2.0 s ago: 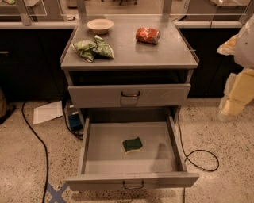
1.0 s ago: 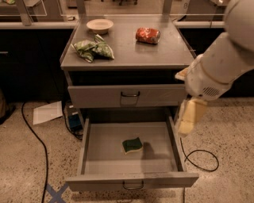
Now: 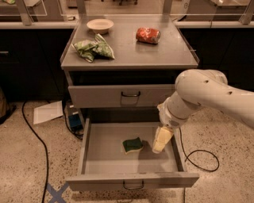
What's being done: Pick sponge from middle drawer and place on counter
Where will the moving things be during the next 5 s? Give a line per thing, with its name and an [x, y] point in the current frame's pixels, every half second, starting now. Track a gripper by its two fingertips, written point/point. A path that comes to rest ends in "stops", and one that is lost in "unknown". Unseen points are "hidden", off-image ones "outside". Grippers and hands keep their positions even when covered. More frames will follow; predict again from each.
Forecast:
robot gripper with yellow fingers: [156, 151]/[158, 107] [149, 155]/[151, 112] [142, 159]/[143, 118] [137, 161]/[140, 122] [138, 159]/[144, 123] [138, 158]/[145, 125] [135, 158]/[142, 126] [128, 158]/[136, 129] [125, 163]/[132, 134] [125, 161]/[131, 135] [124, 157]/[128, 141]

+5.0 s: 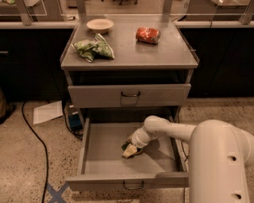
robot gripper with yellow fingers: [124, 157]/[128, 141] [124, 156]/[128, 141] [125, 155]/[128, 142] [125, 154]/[127, 143] [125, 154]/[127, 143] [125, 166]/[131, 136] [124, 167]/[131, 137] [124, 166]/[130, 138] [124, 162]/[129, 139] [124, 158]/[128, 141] [125, 155]/[129, 140]

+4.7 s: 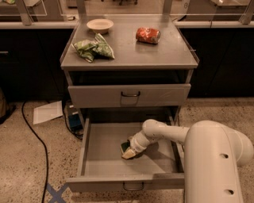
green and yellow sponge: [131, 149] [133, 146] [134, 143] [135, 140] [135, 136] [137, 121] [138, 105] [140, 103] [144, 97] [145, 85] [144, 75]
robot gripper with yellow fingers: [124, 157]/[128, 141] [126, 153]/[130, 139] [127, 150]/[131, 137] [129, 146]/[132, 134] [129, 143]/[131, 130] [130, 127]/[132, 114] [131, 111]/[133, 98] [133, 109]/[135, 96] [137, 103]/[139, 89] [138, 92]/[139, 77] [137, 82]/[138, 67]

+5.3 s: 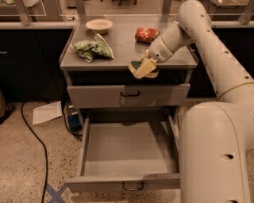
green and yellow sponge: [144, 69] [143, 67] [144, 57] [144, 51] [143, 54] [142, 57] [142, 59] [142, 58] stops
robot gripper with yellow fingers: [136, 77]/[138, 61] [136, 75]/[138, 59] [137, 65]/[138, 49] [137, 58]/[138, 42] [135, 61]/[137, 46] [135, 64]/[137, 49] [135, 66]/[137, 51] [134, 65]/[136, 50] [134, 64]/[136, 49] stops

